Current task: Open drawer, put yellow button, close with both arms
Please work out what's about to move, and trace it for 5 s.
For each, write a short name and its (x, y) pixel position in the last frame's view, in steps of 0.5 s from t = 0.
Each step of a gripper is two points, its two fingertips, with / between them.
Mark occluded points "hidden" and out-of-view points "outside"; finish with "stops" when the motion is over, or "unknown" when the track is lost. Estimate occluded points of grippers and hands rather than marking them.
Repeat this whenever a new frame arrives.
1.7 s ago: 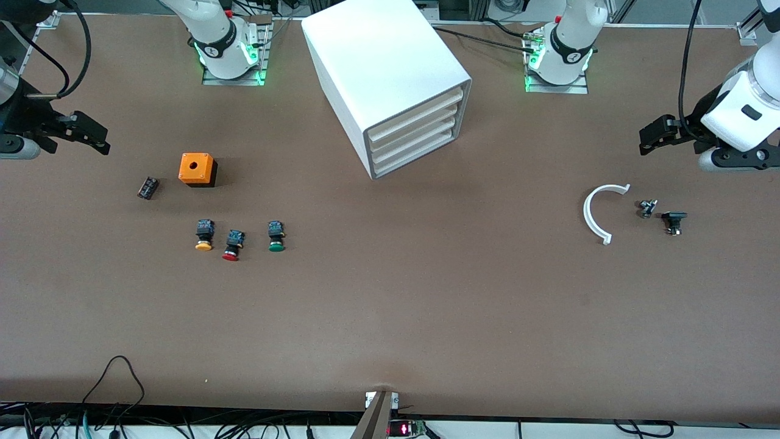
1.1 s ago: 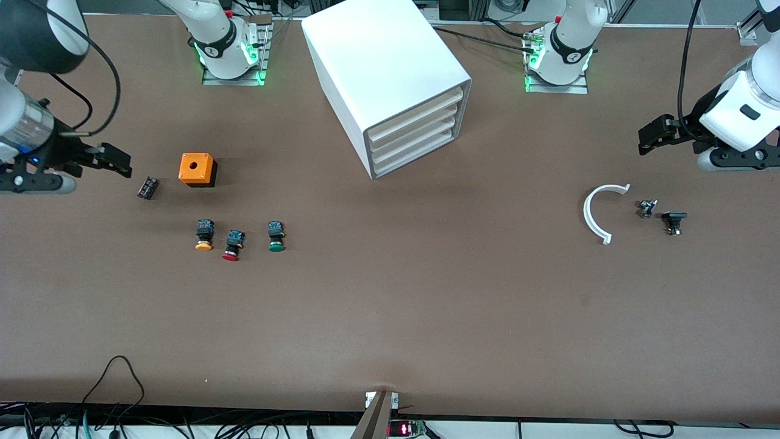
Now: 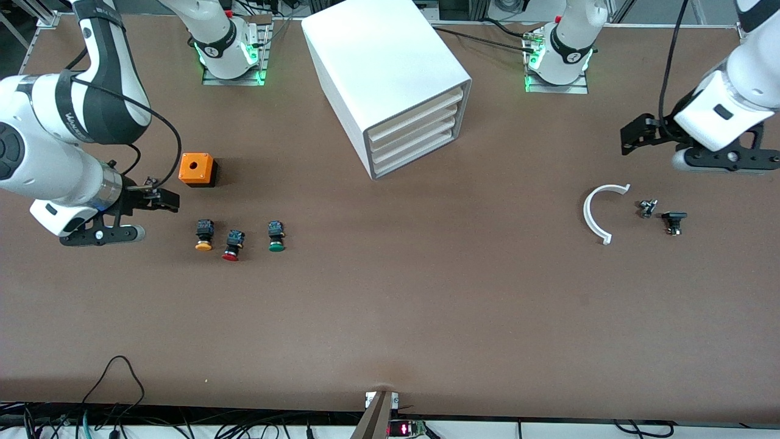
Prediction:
yellow push button: (205, 234) (205, 234) (205, 234) (205, 234) (205, 234) (205, 234) (205, 234) (206, 234) (209, 236) (206, 244) (230, 244)
white drawer: (402, 88) (402, 88) (402, 88) (402, 88) (402, 88) (404, 92) (409, 101) (429, 137) stops
robot's left gripper: (624, 150)/(674, 153) (580, 155)/(626, 161) (513, 164)/(543, 172) (460, 134)/(478, 140) (432, 112)/(449, 118) (419, 105)/(432, 111) (427, 119)/(431, 121) (450, 159)/(452, 160) (452, 171)/(461, 176) (508, 211)/(526, 222) (597, 177)/(632, 192)
robot's right gripper: (132, 211)/(174, 209) (148, 229)/(186, 227) (164, 227)/(199, 228) (181, 235)/(213, 236) (188, 234)/(219, 234) (189, 231)/(220, 231) (188, 227)/(218, 227) (197, 226)/(215, 225) (206, 227)/(220, 225) (203, 233)/(218, 231) (205, 241)/(223, 237)

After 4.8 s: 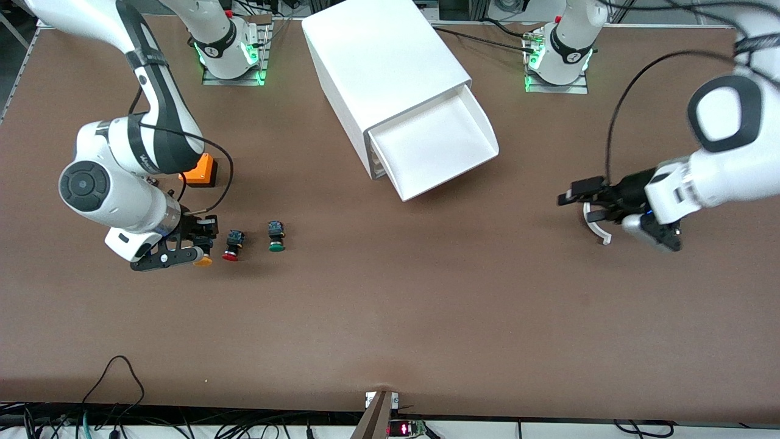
yellow push button: (204, 249) (270, 237) (370, 194) (421, 161) (435, 150) (438, 151) stops
robot's left gripper: (562, 200)/(589, 216) (621, 144)/(665, 149) (630, 151)/(676, 150) (639, 161)/(685, 158) (640, 162)/(685, 159) (640, 162)/(685, 159) (640, 162)/(685, 159) (639, 162)/(684, 159) (637, 163)/(683, 161) (592, 177)/(635, 175) (508, 201)/(545, 192)
robot's right gripper: (196, 238)/(212, 235) (244, 238)/(261, 231) (358, 193)/(371, 180) (403, 173)/(408, 158) (424, 163)/(422, 149) (426, 165)/(422, 152) (427, 171)/(419, 148) (422, 170)/(417, 138) (386, 181)/(399, 147) (302, 217)/(337, 188) (253, 221)/(296, 212)

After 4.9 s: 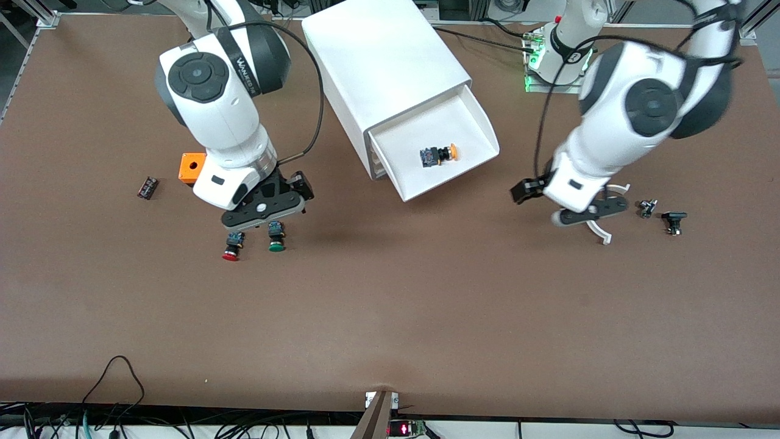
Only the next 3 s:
yellow push button: (439, 155) (439, 155) (417, 123) hidden hidden hidden hidden
white drawer: (431, 141) (431, 141) (412, 106) (404, 90) stops
robot's left gripper: (519, 200)/(557, 191) (458, 198)/(488, 184) (419, 154)/(449, 141) (411, 133)/(441, 121) (474, 189)/(505, 177) (575, 183)/(615, 176) (632, 152)/(676, 146)
robot's right gripper: (257, 224)/(300, 211) (171, 208)/(215, 213) (105, 194)/(152, 204) (41, 177)/(90, 186) (65, 157)/(110, 164) (60, 157)/(104, 160) (57, 160)/(103, 163)

